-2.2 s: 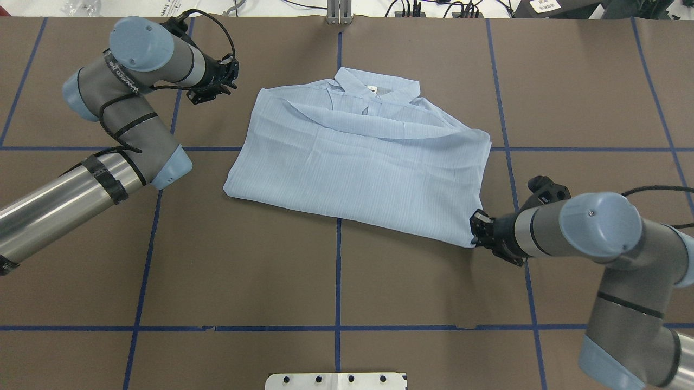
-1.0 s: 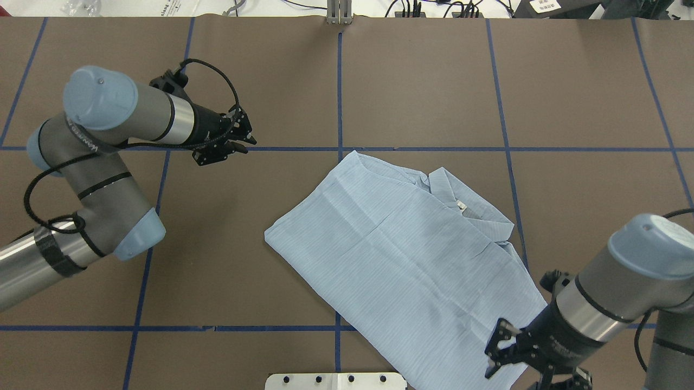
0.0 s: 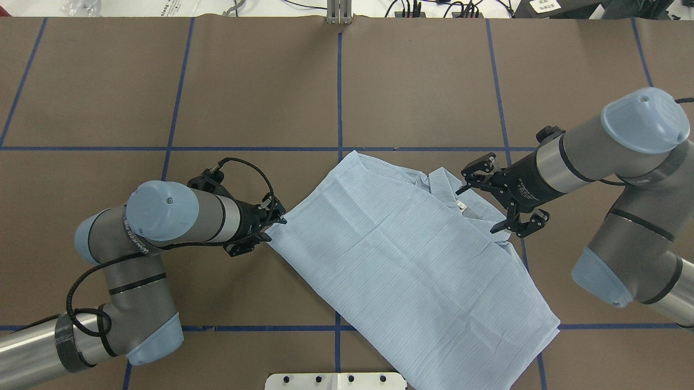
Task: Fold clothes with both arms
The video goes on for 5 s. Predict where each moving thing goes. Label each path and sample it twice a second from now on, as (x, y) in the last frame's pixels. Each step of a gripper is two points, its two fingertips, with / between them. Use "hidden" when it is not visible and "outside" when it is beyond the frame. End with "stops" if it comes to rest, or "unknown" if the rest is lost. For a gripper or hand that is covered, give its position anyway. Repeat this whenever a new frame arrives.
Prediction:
light blue shirt: (414, 273) (414, 273) (413, 272) (401, 264) (357, 226) (330, 202) stops
robot's left gripper: (269, 236)/(283, 220) (270, 247)/(285, 229) (273, 244)/(281, 235) (263, 206)/(263, 206) (255, 113)/(255, 113) (247, 79)/(252, 75) (213, 89)/(229, 75) (193, 95)/(210, 80) (191, 99)/(208, 83) stops
robot's right gripper: (460, 194)/(491, 229) (462, 187)/(493, 222) (462, 186)/(493, 221) (461, 184)/(491, 219) (460, 181)/(490, 215) (444, 178)/(474, 212) (408, 200)/(437, 234) (376, 238)/(401, 274) (375, 261)/(399, 297) (377, 271)/(401, 305) (377, 274)/(398, 305)

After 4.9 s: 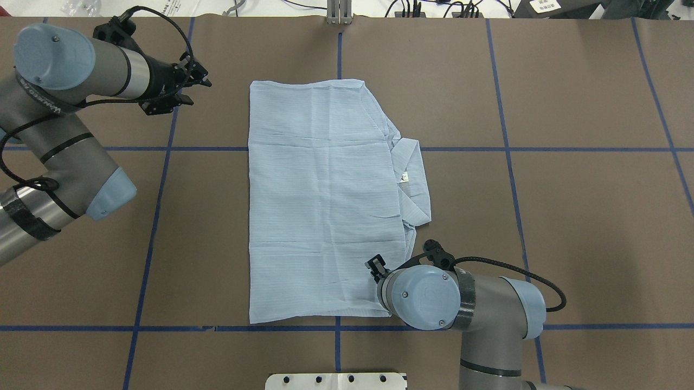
robot's left gripper: (191, 100)/(208, 84) (187, 102)/(204, 86) (187, 103)/(204, 86) (188, 104)/(205, 86) (189, 105)/(205, 87) (201, 119)/(216, 101) (241, 204)/(258, 185) (248, 285)/(264, 265) (245, 321)/(262, 301) (248, 327)/(262, 309) (256, 308)/(256, 308)
robot's right gripper: (377, 273)/(399, 305) (379, 278)/(395, 303) (378, 279)/(393, 302) (379, 282)/(391, 301) (386, 291)/(387, 292) stops

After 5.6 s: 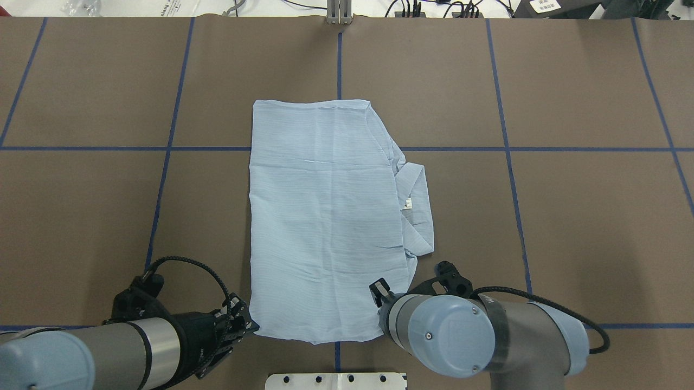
light blue shirt: (333, 222) (327, 210) (327, 196) (328, 185) (328, 175) (328, 166) stops
robot's left gripper: (255, 323)/(255, 323) (250, 308)/(250, 308) (250, 213)/(250, 212) (243, 142)/(243, 142) (242, 110)/(242, 110) (234, 98)/(235, 97) (209, 92)/(231, 72) (171, 93)/(203, 77) (32, 83)/(70, 89) outside outside
robot's right gripper: (384, 310)/(385, 310) (389, 276)/(390, 276) (387, 194)/(387, 195) (376, 142)/(377, 143) (368, 120)/(368, 120) (363, 107)/(364, 109) (379, 64)/(395, 84) (449, 55)/(480, 77) (574, 64)/(614, 71) (692, 92)/outside outside

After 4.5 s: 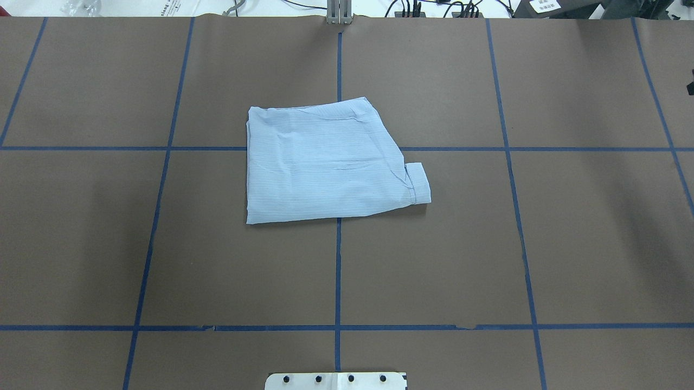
robot's right gripper: (692, 92)/outside outside outside outside outside outside outside outside outside stops

